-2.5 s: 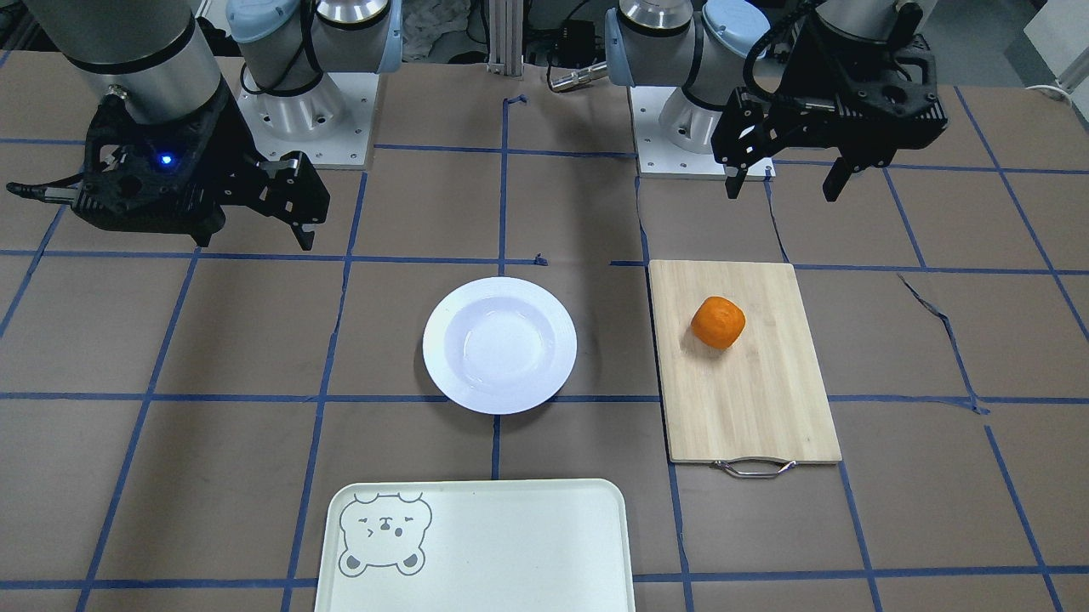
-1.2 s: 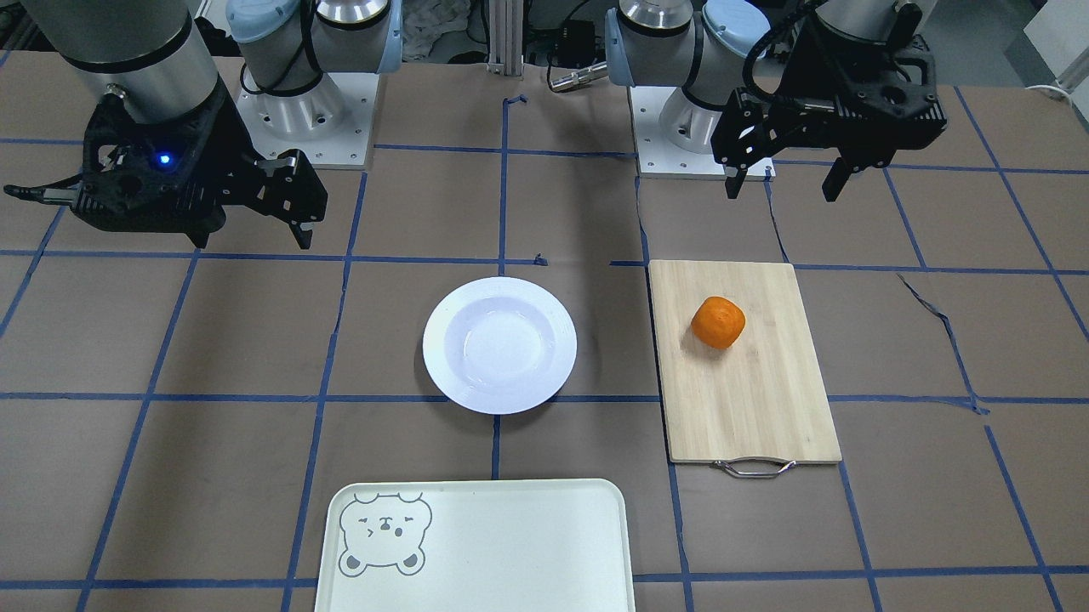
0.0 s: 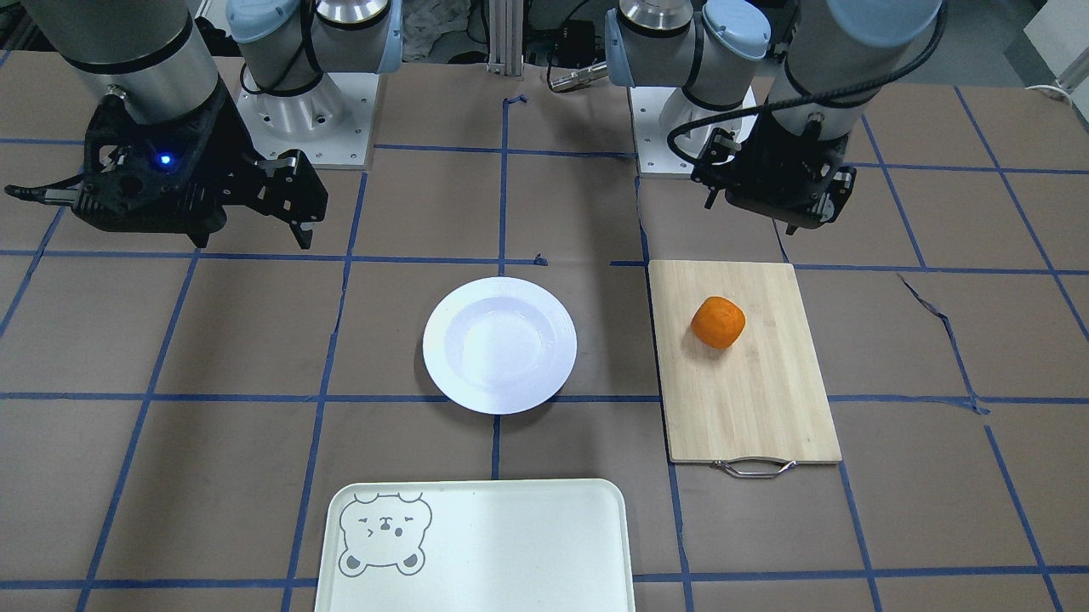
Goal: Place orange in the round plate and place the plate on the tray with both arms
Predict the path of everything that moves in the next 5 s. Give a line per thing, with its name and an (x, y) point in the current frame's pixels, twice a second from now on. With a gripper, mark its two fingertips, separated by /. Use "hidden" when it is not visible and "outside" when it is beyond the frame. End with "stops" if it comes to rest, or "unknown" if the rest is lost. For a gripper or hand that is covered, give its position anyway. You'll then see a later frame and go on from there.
orange: (718, 321) (718, 321) (718, 321) (719, 325) (720, 331) (659, 330) (588, 328) (518, 327) (499, 339) (495, 349) (505, 335)
robot's left gripper: (786, 226)/(712, 203) (764, 278)/(708, 243) (753, 323)/(708, 288) (742, 338)/(701, 303) (739, 342)/(704, 313) (705, 347)/(660, 327) (597, 323)/(549, 317) (533, 320)/(487, 321) (526, 327)/(480, 327) (541, 326)/(478, 326) (558, 297)/(490, 294)

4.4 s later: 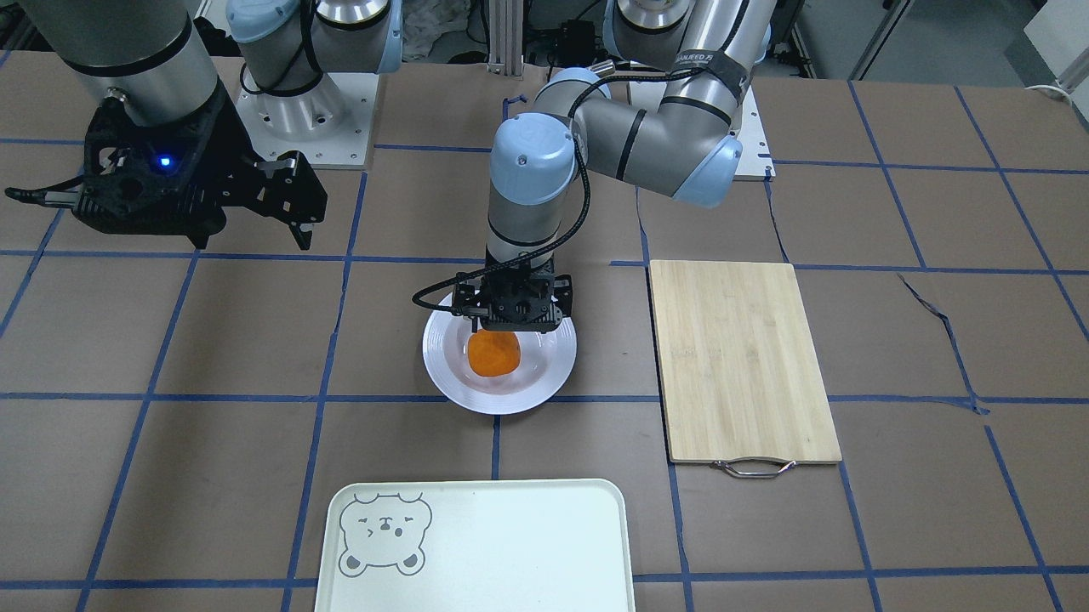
orange: (493, 352) (503, 338) (512, 325) (512, 325) (512, 325) (512, 325) (512, 325) (512, 325) (516, 336) (522, 356) (523, 389)
round white plate: (500, 345) (500, 345) (500, 345) (500, 345) (500, 345) (500, 345) (500, 345) (500, 345) (499, 353) (496, 368) (494, 388)
robot's left gripper: (539, 327)/(476, 327) (553, 306)/(486, 304) (576, 239)/(501, 235) (599, 159)/(518, 152) (651, 154)/(569, 145) (748, 174)/(664, 162) (784, 181)/(699, 172) stops
robot's right gripper: (304, 242)/(210, 241) (299, 245)/(206, 244) (312, 274)/(231, 279) (385, 330)/(321, 338) (459, 342)/(401, 351) (466, 343)/(411, 353) (474, 341)/(422, 351) (474, 343)/(429, 351) (460, 352)/(449, 353) (455, 366)/(450, 366) (457, 373)/(453, 373)

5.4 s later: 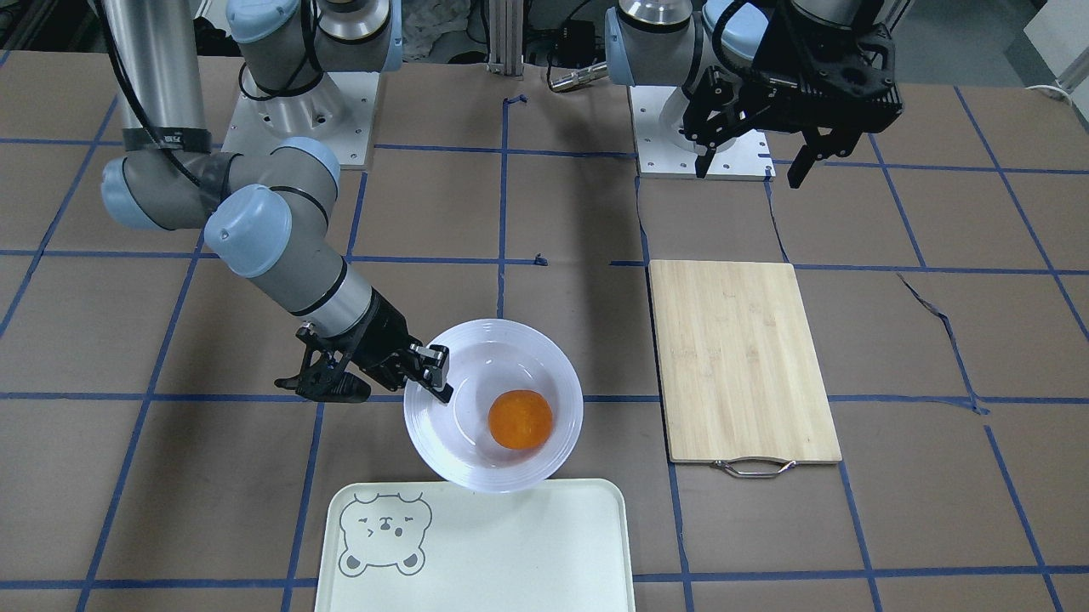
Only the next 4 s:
orange: (521, 420) (510, 475) (499, 531) (482, 562) (459, 572) (436, 581) stops
round white plate: (493, 405) (480, 469) (467, 533) (459, 565) stops
robot's right gripper: (449, 400)/(445, 400) (438, 518)/(434, 517) (418, 578)/(414, 578) (410, 569)/(399, 566) (340, 584)/(293, 565) (283, 483)/(205, 471) (268, 274)/(173, 272) (278, 230)/(183, 231) (285, 228)/(188, 229)

